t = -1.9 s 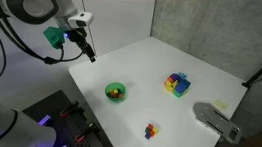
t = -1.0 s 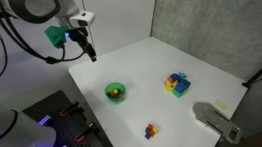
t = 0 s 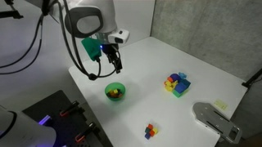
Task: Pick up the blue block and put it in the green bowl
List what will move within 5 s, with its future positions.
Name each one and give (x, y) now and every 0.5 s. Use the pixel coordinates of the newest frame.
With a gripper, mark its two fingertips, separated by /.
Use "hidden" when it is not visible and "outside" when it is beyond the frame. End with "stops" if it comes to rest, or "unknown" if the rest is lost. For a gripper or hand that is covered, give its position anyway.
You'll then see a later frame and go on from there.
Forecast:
gripper: (118, 73)/(111, 63) (127, 88)/(119, 78) (136, 101)/(127, 91) (139, 106)/(131, 96) (141, 113)/(133, 102) (146, 125)/(138, 113) (150, 138)/(141, 125) (152, 144)/(142, 131) (155, 144)/(145, 131) (155, 143)/(145, 131) (153, 143)/(143, 131)

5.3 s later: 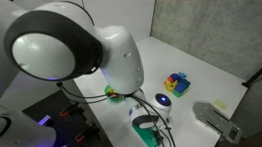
gripper: (153, 144)/(143, 132) (150, 143)/(143, 134) (147, 138)/(144, 134) (146, 122)/(143, 119) (139, 100)/(136, 98) (125, 90)/(122, 87) (116, 88)/(113, 85) (115, 92)/(112, 90) (119, 92)/(112, 86) (127, 87)/(119, 79) (136, 85)/(127, 76)

